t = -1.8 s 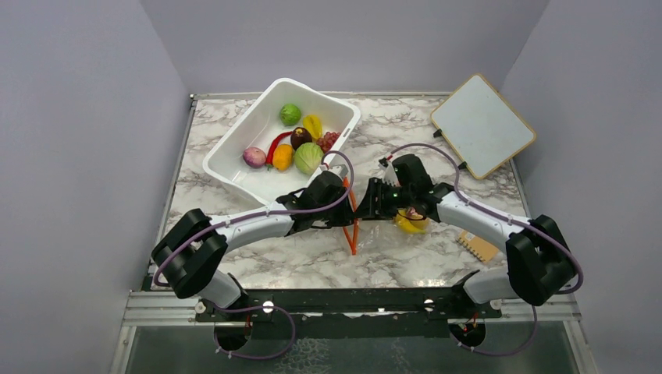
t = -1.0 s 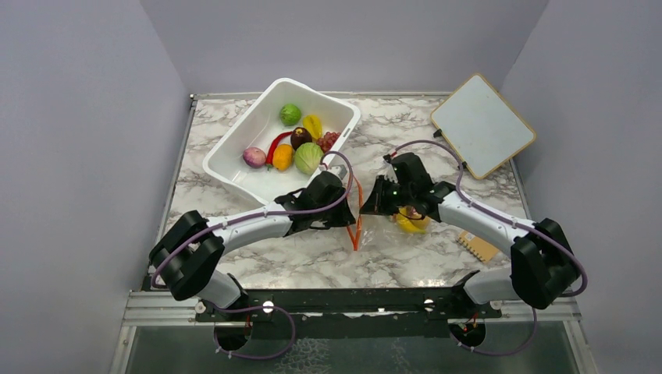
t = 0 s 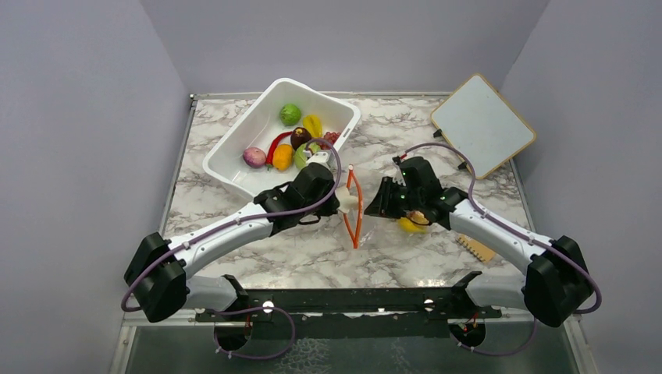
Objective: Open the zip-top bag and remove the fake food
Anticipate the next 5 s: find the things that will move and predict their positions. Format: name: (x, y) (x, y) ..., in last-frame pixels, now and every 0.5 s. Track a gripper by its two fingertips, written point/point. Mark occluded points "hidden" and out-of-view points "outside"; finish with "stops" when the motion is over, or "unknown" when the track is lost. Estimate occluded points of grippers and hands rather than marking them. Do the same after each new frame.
white garlic bulb: (345, 199) (326, 162) (280, 146) (274, 139) stops
robot's left gripper: (338, 203)/(338, 203) (315, 167)/(315, 167) (270, 143)/(270, 143) (266, 140)/(271, 136) (256, 144)/(276, 128) (275, 159)/(296, 149) (280, 167)/(300, 160) (280, 172)/(299, 164) (285, 178)/(305, 171) (310, 190)/(330, 187) (350, 212)/(361, 212)
robot's right gripper: (365, 212)/(370, 213) (364, 208)/(370, 209) (365, 205)/(375, 207) (367, 208)/(378, 210) (365, 210)/(377, 213) (358, 207)/(371, 209) (344, 216)/(359, 214) (345, 212)/(361, 210) (359, 210)/(364, 209) (370, 212)/(371, 212) (369, 208)/(370, 208)

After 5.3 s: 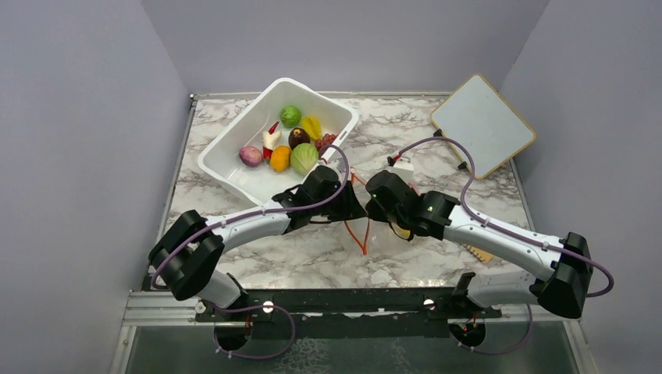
clear zip-top bag with orange seal: (388, 211) (384, 212) (383, 213) (383, 212) (383, 211) (379, 215) (379, 216) (378, 218) stops
watermelon slice: hidden hidden (386, 202) (387, 201) (389, 201) (384, 207) (383, 208) (380, 212) (376, 215) stops
yellow banana: (399, 220) (397, 222) (397, 221) (398, 221) (399, 219) (393, 226) (393, 227) (391, 230) (390, 230) stops
orange-brown potato: hidden hidden (413, 222) (414, 222) (414, 222) (409, 232) (408, 233) (407, 234) (405, 235) stops
long dark red fake food: (413, 195) hidden (407, 198) (409, 198) (412, 200) (410, 207) (409, 207) (408, 210) (406, 209) (406, 212) (407, 215)
robot's right gripper: (368, 206)/(369, 206) (366, 202)/(370, 203) (405, 185)/(415, 189) (400, 196)/(409, 198) (398, 183)/(407, 185) (389, 198)/(397, 199) (391, 184)/(398, 185) (383, 193)/(388, 194) (393, 180)/(399, 181) (386, 212)/(393, 214) (388, 217)/(395, 220)

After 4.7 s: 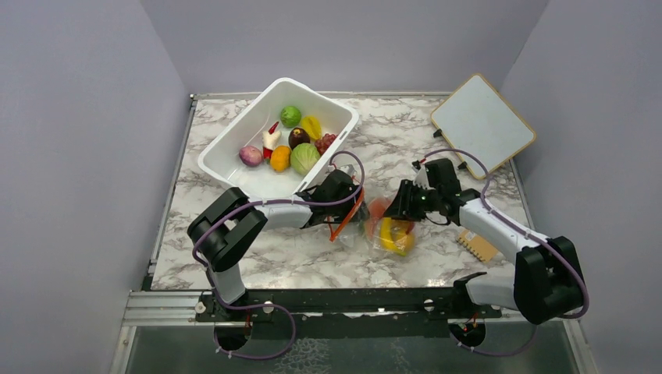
watermelon slice: (375, 216) (374, 216) (370, 217) (366, 218) (364, 218) (364, 218) (362, 218) (359, 219) (356, 218) stops
robot's left gripper: (357, 218)/(371, 217) (361, 222)/(371, 221) (356, 220)/(364, 220) (346, 223)/(355, 224) (341, 223)/(359, 225) (347, 222)/(363, 222) (348, 223)/(355, 223) (347, 222)/(354, 222) (348, 220)/(355, 220) (346, 219)/(353, 219) (351, 207)/(358, 208)
robot's right gripper: (385, 214)/(392, 216) (389, 220)/(396, 223) (391, 220)/(398, 222) (392, 220)/(399, 222) (393, 217)/(400, 219) (391, 214)/(399, 217) (385, 209)/(393, 212) (367, 209)/(375, 212) (350, 211)/(359, 214) (357, 213)/(359, 213) (365, 215)/(367, 215)

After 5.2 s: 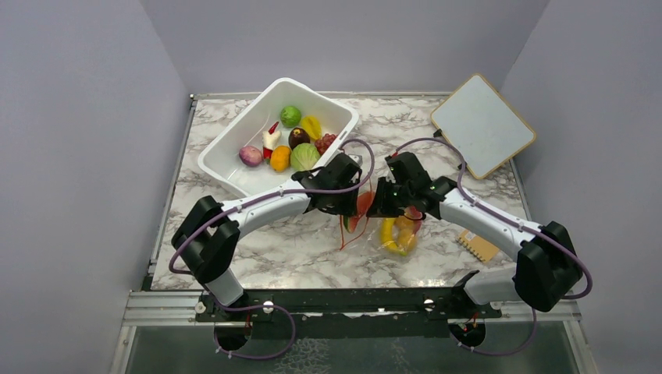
watermelon slice: (359, 211) (354, 216) (352, 209) (350, 198) (329, 169) (278, 167) (276, 183) (274, 191) hidden (276, 187) (276, 187)
robot's left gripper: (347, 211)/(354, 212) (341, 214)/(348, 217) (337, 209)/(344, 212) (332, 199)/(339, 201) (309, 172)/(317, 172) (266, 176)/(273, 174) (259, 182)/(279, 175) (290, 170)/(302, 167) (343, 193)/(354, 195) (362, 220)/(371, 222) (357, 222)/(366, 224)
robot's right gripper: (368, 214)/(369, 215) (371, 211)/(373, 211) (372, 210)/(374, 211) (373, 212)/(375, 212) (373, 212)/(375, 213) (373, 212)/(375, 213) (373, 213)/(375, 213) (373, 212)/(375, 213) (371, 207)/(373, 208) (371, 206)/(373, 206) (384, 197)/(393, 199)

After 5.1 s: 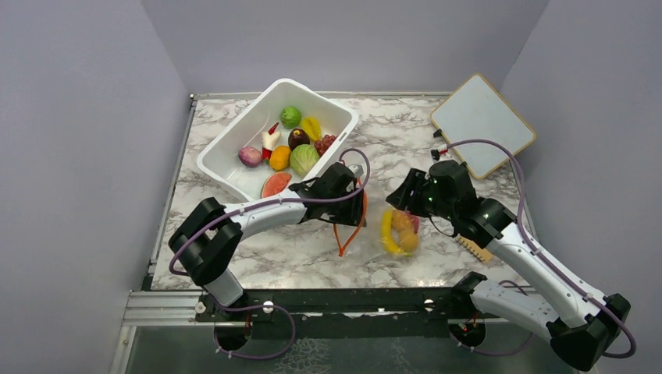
long dark red fake food: (411, 216) (405, 206) stops
robot's left gripper: (356, 223)/(366, 224) (354, 228)/(364, 229) (353, 234)/(363, 236) (357, 231)/(367, 233) (355, 235)/(364, 236) (354, 235)/(363, 236) (369, 234)/(376, 235) (357, 229)/(365, 230) (359, 227)/(367, 228) (359, 231)/(371, 231) (362, 233)/(375, 233)
robot's right gripper: (389, 198)/(402, 202) (400, 232)/(410, 235) (393, 232)/(399, 234) (397, 231)/(403, 232) (393, 239)/(397, 241) (386, 238)/(389, 239) (390, 240)/(394, 241) (389, 240)/(392, 241) (386, 242)/(389, 243) stops

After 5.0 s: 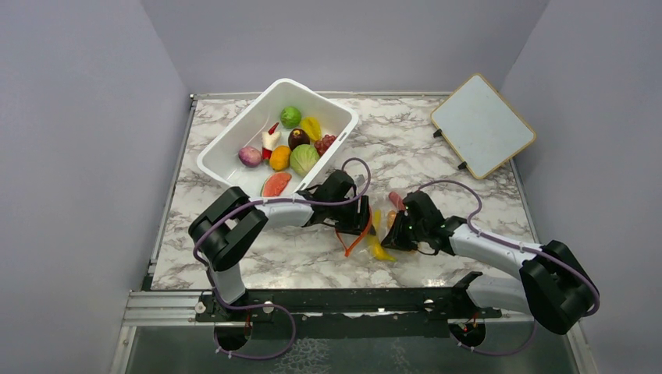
yellow banana: (378, 240) (375, 240) (371, 240) (363, 240) (351, 239) stops
orange-brown potato: (402, 233) (402, 233) (402, 233) (402, 233) (402, 233) (402, 233) (403, 234) (406, 236) (411, 241) stops
robot's left gripper: (362, 233)/(375, 233) (361, 237)/(375, 236) (360, 235)/(370, 234) (355, 229)/(363, 229) (342, 226)/(359, 230) (338, 228)/(356, 233) (344, 230)/(354, 233) stops
robot's right gripper: (382, 244)/(385, 245) (380, 244)/(382, 246) (379, 243)/(383, 244) (382, 246)/(387, 247) (383, 246)/(387, 247) (384, 246)/(388, 248) (384, 246)/(388, 248) (377, 236)/(384, 238) (363, 225)/(370, 227) stops

